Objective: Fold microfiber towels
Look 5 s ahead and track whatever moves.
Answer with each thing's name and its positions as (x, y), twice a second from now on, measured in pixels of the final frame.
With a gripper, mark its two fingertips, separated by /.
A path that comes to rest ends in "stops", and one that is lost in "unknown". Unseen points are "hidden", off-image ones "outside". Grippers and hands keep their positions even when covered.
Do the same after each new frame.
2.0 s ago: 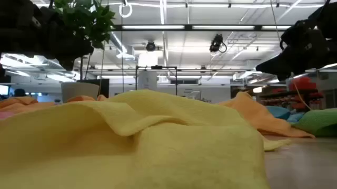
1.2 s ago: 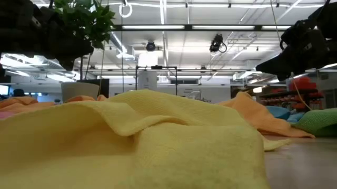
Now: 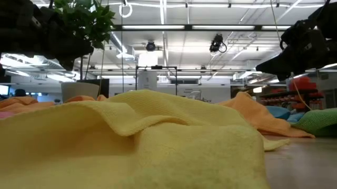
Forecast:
robot's left gripper: (94, 51)/(91, 46) (94, 52)/(91, 46) (95, 55)/(94, 47) (96, 57)/(95, 52) (100, 36)/(100, 36) (125, 26)/(125, 23) (140, 22)/(139, 18) outside (256, 49)/(267, 30) (260, 121)/(274, 120) (237, 148)/(244, 156)
robot's right gripper: (255, 71)/(255, 72) (255, 71)/(255, 72) (255, 71)/(254, 71) (252, 58)/(252, 60) (249, 44)/(249, 46) (231, 22)/(230, 24) (235, 25)/(234, 28) (314, 3)/(308, 9) (330, 1)/(324, 6) (326, 6)/(317, 14) (326, 6)/(317, 14)

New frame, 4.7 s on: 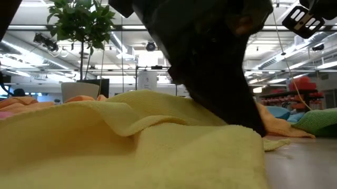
yellow microfiber towel: (137, 143) (136, 143) (150, 124) (176, 81) (152, 70) (130, 75) (133, 74) (140, 68) (142, 64) (134, 57) (143, 50)
robot's left gripper: (246, 132)/(256, 133) (235, 151)/(239, 156) (242, 21)/(242, 20) outside outside outside outside outside outside outside outside
robot's right gripper: (326, 6)/(317, 14) (326, 6)/(317, 14) (317, 6)/(309, 14) outside/(253, 10) outside outside/(199, 7) outside/(166, 8) outside outside outside outside

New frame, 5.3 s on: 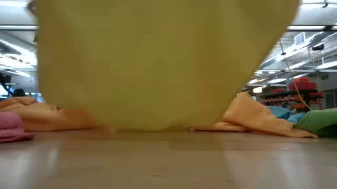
yellow microfiber towel: (155, 59) (155, 67) (157, 83) (159, 99) (162, 112) (166, 111) (166, 109) (166, 110) (166, 77) (162, 75) (149, 92)
robot's left gripper: outside outside outside (129, 5)/outside (146, 83)/(115, 84) (125, 148)/(86, 171) (129, 156)/(117, 166) (117, 161)/(116, 161) outside outside outside
robot's right gripper: outside (264, 22)/(264, 22) (218, 63)/(218, 63) (211, 65)/(211, 66) (212, 67)/(212, 67) (214, 66)/(214, 66) (216, 65)/(216, 65) (216, 65)/(216, 65) (265, 31)/(265, 31) outside (202, 55)/(202, 55)

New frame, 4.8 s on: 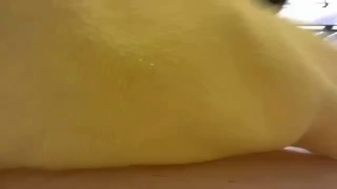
yellow microfiber towel: (155, 84) (139, 103) (123, 122) (113, 134) (113, 136) (113, 137) (107, 136) (102, 137) (100, 138) (103, 142) (110, 146)
robot's left gripper: outside outside outside outside outside (1, 44)/(1, 44) outside outside (10, 52)/(10, 48) outside outside
robot's right gripper: (254, 15)/(254, 15) (177, 90)/(177, 90) (165, 73)/(165, 85) (200, 100)/(198, 106) (190, 111)/(190, 116) (194, 125)/(193, 126) (182, 104)/(182, 104) (177, 104)/(178, 106) (207, 73)/(204, 84) (220, 119)/(218, 122) (189, 74)/(189, 81)

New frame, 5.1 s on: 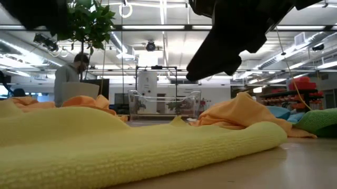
robot's left gripper: (60, 43)/outside (5, 90)/outside (4, 106)/(15, 100) (8, 107)/(10, 106) outside outside outside outside (52, 46)/(59, 38) (147, 75)/(160, 62) (178, 88)/(170, 82)
robot's right gripper: (189, 73)/(188, 80) (195, 77)/(194, 84) (196, 80)/(195, 86) (197, 82)/(197, 87) (206, 104)/(205, 107) (206, 110)/(206, 113) (211, 118)/(210, 119) (209, 116)/(209, 118) (229, 85)/(232, 95) (260, 90)/(273, 105) (267, 77)/(285, 100)

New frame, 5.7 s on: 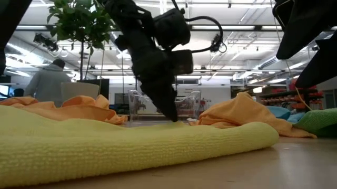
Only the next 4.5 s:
yellow microfiber towel: (108, 148) (108, 148) (97, 145) (94, 145) (94, 144) (94, 144) (125, 121) (174, 75) (180, 43) (171, 112)
robot's left gripper: (178, 124)/(175, 120) (176, 123)/(175, 122) (168, 119)/(169, 118) (161, 121)/(161, 121) (159, 122)/(159, 122) (159, 122)/(159, 122) (165, 72)/(165, 72) outside outside outside
robot's right gripper: (281, 63)/(300, 90) (284, 70)/(302, 95) (272, 75)/(293, 99) (226, 110)/(253, 128) (220, 126)/(248, 144) (234, 136)/(239, 139) (227, 74)/(227, 75) (214, 2)/(214, 3) outside (234, 23)/(234, 23)

